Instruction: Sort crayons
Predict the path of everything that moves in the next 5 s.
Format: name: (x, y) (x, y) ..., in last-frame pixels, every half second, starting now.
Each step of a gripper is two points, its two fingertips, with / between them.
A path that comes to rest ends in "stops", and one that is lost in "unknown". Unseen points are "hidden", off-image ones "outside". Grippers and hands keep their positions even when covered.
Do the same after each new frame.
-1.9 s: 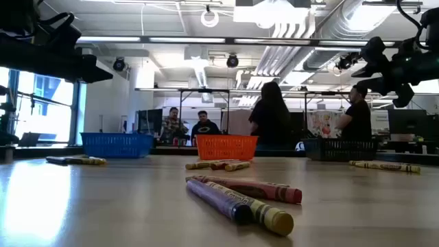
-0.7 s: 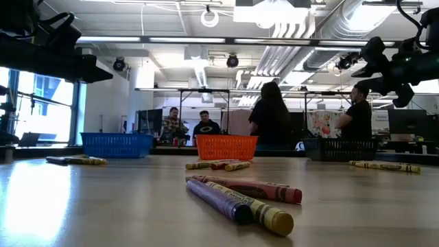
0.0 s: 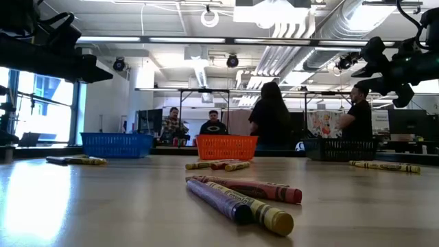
robot's right gripper: (353, 78)/(357, 84) (353, 78)/(357, 84) (353, 78)/(357, 84) (353, 78)/(357, 84) (355, 78)/(359, 85) (356, 77)/(360, 84) (346, 74)/(350, 81) (357, 80)/(364, 83) (377, 113)/(386, 115) (373, 122)/(381, 121) (371, 142)/(377, 140)

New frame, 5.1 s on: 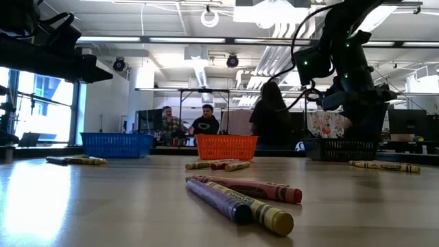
red crayon: hidden hidden hidden (369, 147) (343, 125) hidden hidden hidden hidden hidden hidden
robot's right gripper: (371, 144)/(377, 142) (388, 168)/(395, 167) (389, 171)/(390, 171) (366, 142)/(367, 142) (333, 116)/(334, 116) (339, 133)/(342, 132) (322, 101)/(326, 103) (378, 142)/(383, 142) (387, 162)/(392, 161) (379, 162)/(384, 162) (372, 162)/(377, 162)

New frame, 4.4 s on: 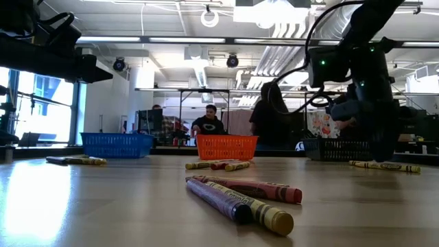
yellow crayon: (373, 164) (374, 164) (376, 164) (377, 164) (372, 149) (331, 122) (265, 102) (240, 118) hidden hidden hidden
robot's right gripper: (382, 162)/(387, 162) (372, 162)/(378, 162) (371, 162)/(376, 162) (385, 173)/(391, 173) (384, 169)/(385, 169) (323, 115)/(323, 115) (256, 106)/(256, 107) (236, 123)/(236, 124) (234, 117)/(239, 119) (320, 86)/(325, 88) (382, 139)/(388, 140)

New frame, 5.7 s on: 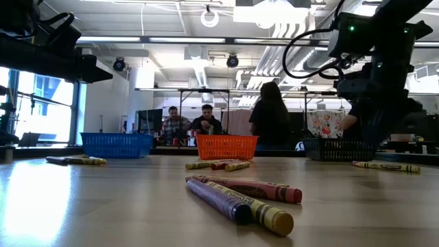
red crayon: (377, 165) (379, 165) (380, 165) (381, 165) (362, 144) (331, 108) (338, 125) hidden hidden hidden hidden
robot's right gripper: (367, 145)/(372, 146) (366, 155)/(371, 155) (373, 165)/(379, 165) (380, 173)/(381, 173) (370, 157)/(371, 157) (326, 110)/(326, 110) (336, 125)/(337, 125) (329, 127)/(335, 128) (354, 126)/(358, 128) (379, 155)/(384, 156) (369, 156)/(375, 156)

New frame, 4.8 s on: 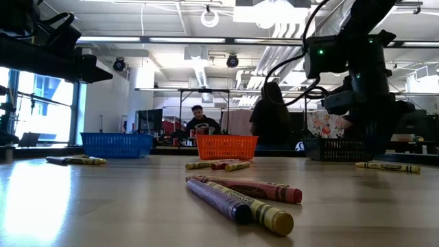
red crayon: hidden hidden hidden hidden hidden hidden hidden hidden (360, 127) (335, 110) hidden
yellow crayon: (387, 167) (387, 167) (387, 167) (387, 167) (387, 167) (388, 167) (390, 167) (380, 167) (355, 167) (336, 167) (336, 167)
robot's right gripper: (374, 156)/(380, 156) (367, 156)/(374, 156) (367, 156)/(373, 156) (372, 156)/(379, 156) (373, 156)/(380, 156) (368, 156)/(376, 156) (380, 172)/(386, 172) (383, 175)/(384, 175) (363, 133)/(364, 133) (327, 104)/(328, 104) (331, 128)/(334, 127)

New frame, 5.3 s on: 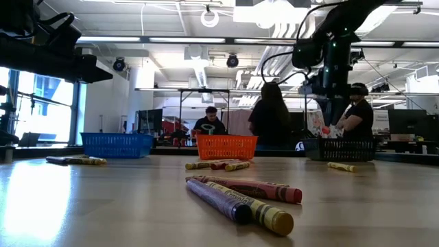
yellow crayon: (238, 166) (238, 166) (238, 166) (238, 166) (238, 166) (238, 166) (238, 166) (241, 166) (253, 166) (264, 155) (252, 113)
robot's right gripper: (327, 127)/(331, 127) (285, 118)/(288, 120) (256, 138)/(259, 140) (241, 144)/(247, 148) (241, 129)/(248, 133) (223, 139)/(231, 141) (238, 143)/(246, 144) (238, 161)/(247, 162) (243, 170)/(250, 170) (271, 155)/(272, 155) (235, 107)/(236, 107)

